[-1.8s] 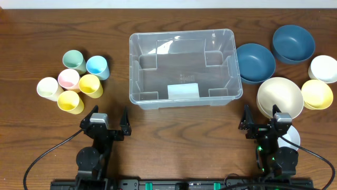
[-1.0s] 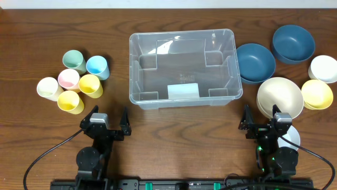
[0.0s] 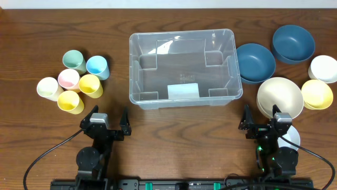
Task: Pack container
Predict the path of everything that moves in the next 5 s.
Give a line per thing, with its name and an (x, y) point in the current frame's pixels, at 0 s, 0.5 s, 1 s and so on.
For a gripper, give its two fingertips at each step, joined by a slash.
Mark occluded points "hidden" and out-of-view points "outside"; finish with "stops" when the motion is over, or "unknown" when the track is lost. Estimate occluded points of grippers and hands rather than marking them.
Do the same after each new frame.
robot's right gripper: (246, 105)/(273, 106) (248, 105)/(275, 106) (251, 104)/(281, 100) (257, 68)/(291, 65) (253, 57)/(285, 57) (273, 54)/(302, 67) (267, 51)/(292, 59) (260, 60)/(280, 65) (265, 64)/(279, 68) (271, 64)/(273, 65) (275, 65)/(275, 65)

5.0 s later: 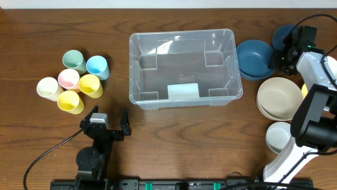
dark blue bowl: (255, 60) (262, 48) (277, 26) (213, 37) (204, 50) (202, 57) (201, 63) stops
dark blue bowl: (293, 44) (293, 44) (293, 44) (293, 44) (293, 44) (293, 44) (293, 44) (293, 44) (293, 44) (295, 46) (299, 49)
robot's right gripper: (275, 65)/(275, 65) (281, 61)/(281, 61) (300, 32)/(300, 32) (237, 36)/(237, 36) (227, 47)/(227, 47) (224, 55)/(224, 55) (221, 53)/(228, 53) (229, 38)/(248, 39) (291, 32)/(311, 40) (279, 44)/(296, 47) (270, 53)/(286, 55)

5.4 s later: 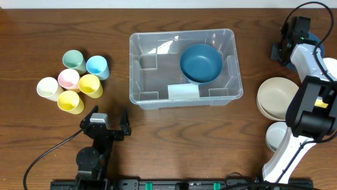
dark blue bowl: (303, 52) (300, 59) (291, 16) (250, 37) (210, 58) (201, 63) stops
robot's right gripper: (280, 54)/(284, 55) (281, 54)/(281, 54) (262, 14)/(262, 14) (195, 40)/(195, 40) (190, 55)/(190, 55) (180, 61)/(196, 56) (193, 59)/(214, 54) (267, 59)/(291, 68) (271, 75)/(286, 87) (265, 82)/(275, 92) (264, 84)/(272, 92)

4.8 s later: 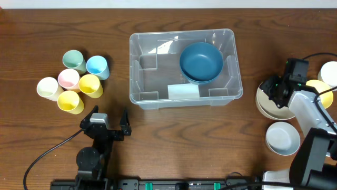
large beige bowl: (279, 99) (275, 96) (273, 94) (273, 94) (275, 90) (279, 87) (287, 74) (286, 62) (239, 64) (218, 58) (209, 56)
robot's right gripper: (265, 84)/(272, 91) (259, 82)/(269, 91) (260, 72)/(271, 81) (254, 70)/(265, 77) (253, 77)/(258, 81) (259, 76)/(261, 77) (264, 73)/(265, 74) (276, 50)/(276, 50) (216, 61)/(216, 61) (200, 65)/(200, 65) (188, 63)/(193, 60)

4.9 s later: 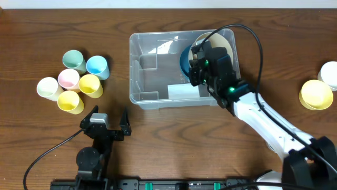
large beige bowl: (211, 55) (201, 61) stops
small light grey bowl: (283, 138) (283, 138) (283, 138) (283, 138) (283, 138) (283, 138) (286, 129) (289, 120) (282, 79) (223, 52) (167, 54)
robot's right gripper: (191, 62)/(191, 62) (182, 67)/(202, 60) (215, 54)/(246, 51) (306, 58)/(333, 79) (290, 81)/(312, 100) (272, 110)/(291, 127) (268, 122)/(275, 129) (278, 111)/(278, 111) (282, 75)/(282, 75) (197, 53)/(197, 53) (147, 65)/(147, 65)

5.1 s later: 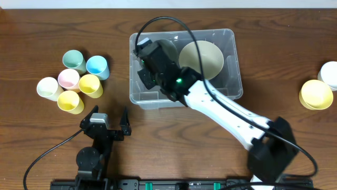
small light grey bowl: (161, 55) (157, 52) (167, 57) (165, 49) (164, 54) (165, 59) (166, 61) stops
robot's right gripper: (146, 66)/(146, 66) (142, 62)/(142, 62) (154, 65)/(154, 65) (149, 54)/(149, 54) (153, 63)/(153, 63) (150, 69)/(160, 64) (146, 53)/(170, 41) (245, 37)/(276, 42) (291, 62)/(314, 78) (297, 75)/(316, 90) (293, 84)/(307, 95)

